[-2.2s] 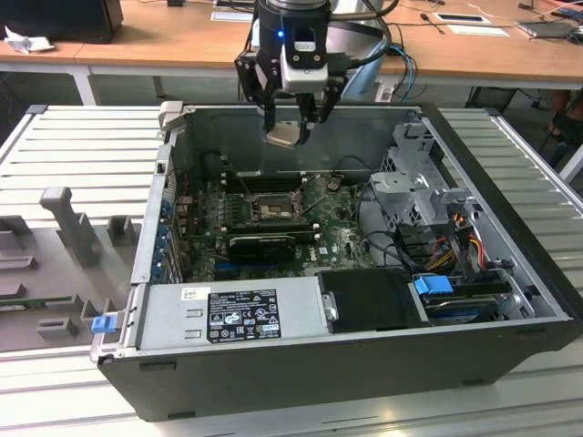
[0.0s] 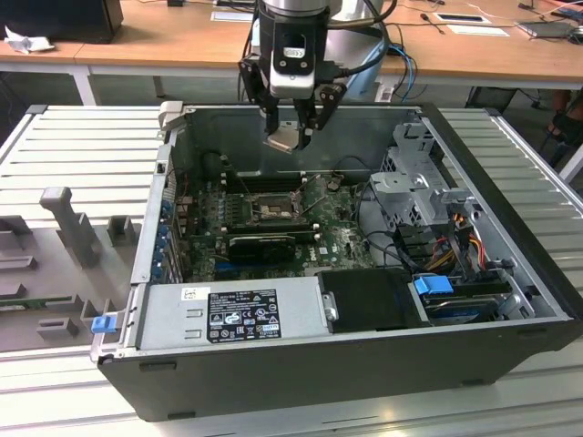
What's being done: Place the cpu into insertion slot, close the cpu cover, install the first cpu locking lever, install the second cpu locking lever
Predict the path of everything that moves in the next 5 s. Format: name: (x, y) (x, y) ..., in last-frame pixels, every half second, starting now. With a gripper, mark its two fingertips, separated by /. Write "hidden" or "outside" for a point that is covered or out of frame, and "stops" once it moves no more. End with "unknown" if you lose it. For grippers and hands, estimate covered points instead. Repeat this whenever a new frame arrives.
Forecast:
gripper: (302, 147)/(275, 136) (302, 148)/(276, 136) (302, 149)/(277, 136) (302, 150)/(279, 136) (302, 151)/(279, 136) (302, 151)/(281, 136) (302, 152)/(281, 136) (301, 155)/(281, 139) (301, 157)/(283, 140) stops

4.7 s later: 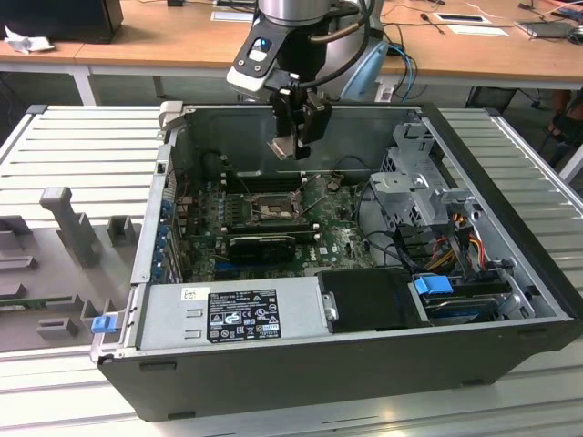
square silver CPU: (289, 145) (289, 145) (290, 147) (290, 147) (291, 148) (291, 149) (291, 151) (291, 154) (291, 157) (291, 160) (291, 163)
gripper: (300, 159)/(286, 141) (300, 159)/(286, 141) (299, 160)/(288, 142) (299, 161)/(289, 142) (298, 162)/(290, 143) (298, 163)/(291, 144) (297, 164)/(292, 145) (296, 168)/(292, 148) (296, 170)/(292, 150) (295, 173)/(292, 153) (295, 177)/(291, 157)

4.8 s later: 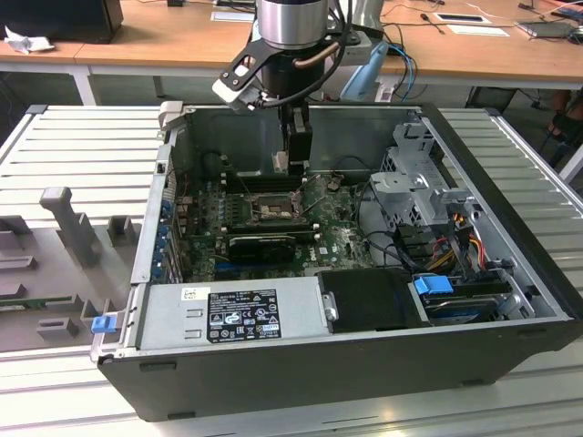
square silver CPU: (291, 162) (291, 165) (291, 167) (290, 170) (290, 172) (290, 174) (289, 176) (289, 177) (289, 179) stops
gripper: (295, 175)/(291, 156) (295, 178)/(291, 158) (295, 180)/(291, 161) (294, 183)/(291, 163) (294, 185)/(290, 165) (294, 187)/(290, 167) (294, 188)/(290, 169) (294, 189)/(290, 170) (294, 191)/(290, 171) stops

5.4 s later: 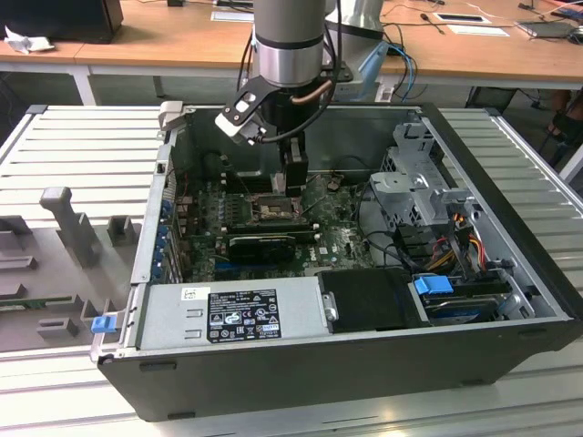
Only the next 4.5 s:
square silver CPU: (289, 184) (288, 186) (288, 188) (287, 190) (286, 192) (286, 194) (283, 197) (279, 199) (276, 201) (275, 202)
gripper: (293, 197)/(289, 177) (292, 198)/(289, 179) (292, 200)/(288, 180) (291, 201)/(287, 181) (290, 203)/(287, 183) (290, 205)/(287, 186) (288, 209)/(285, 190) (282, 212)/(279, 193) (278, 213)/(276, 194) (278, 214)/(275, 195)

